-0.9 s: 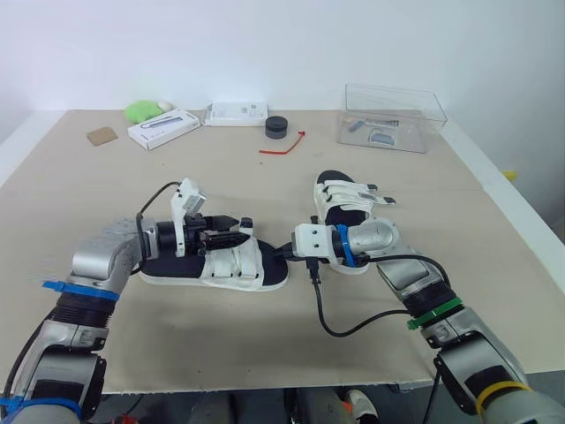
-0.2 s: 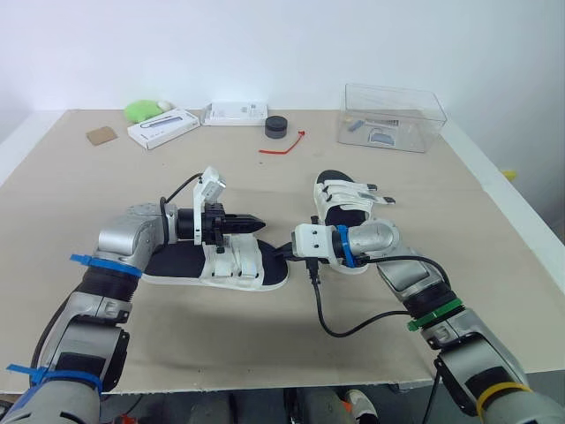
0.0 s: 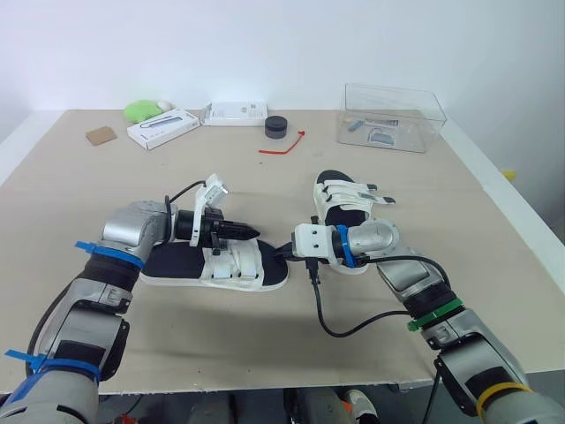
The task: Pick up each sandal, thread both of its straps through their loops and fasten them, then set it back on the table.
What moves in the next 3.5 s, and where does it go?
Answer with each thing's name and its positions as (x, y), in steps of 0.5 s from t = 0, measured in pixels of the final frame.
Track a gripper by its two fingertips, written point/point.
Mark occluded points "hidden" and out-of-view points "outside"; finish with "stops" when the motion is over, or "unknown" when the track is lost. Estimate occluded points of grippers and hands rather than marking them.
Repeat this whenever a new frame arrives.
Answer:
black sandal with white straps: (215, 263) (215, 263) (215, 263) (215, 263) (215, 263) (215, 263) (213, 253) (147, 210)
left gripper: (258, 231)/(260, 234) (237, 218)/(240, 221) (228, 193)/(230, 197) (213, 219)/(210, 249) (232, 218)/(223, 258) (242, 231)/(237, 248) (230, 223)/(233, 235) (139, 172)/(147, 179)
right gripper: (274, 252)/(273, 255) (274, 251)/(273, 254) (275, 247)/(275, 254) (317, 223)/(310, 247) (338, 216)/(327, 249) (340, 214)/(327, 247) (328, 217)/(320, 255) (305, 209)/(302, 257)

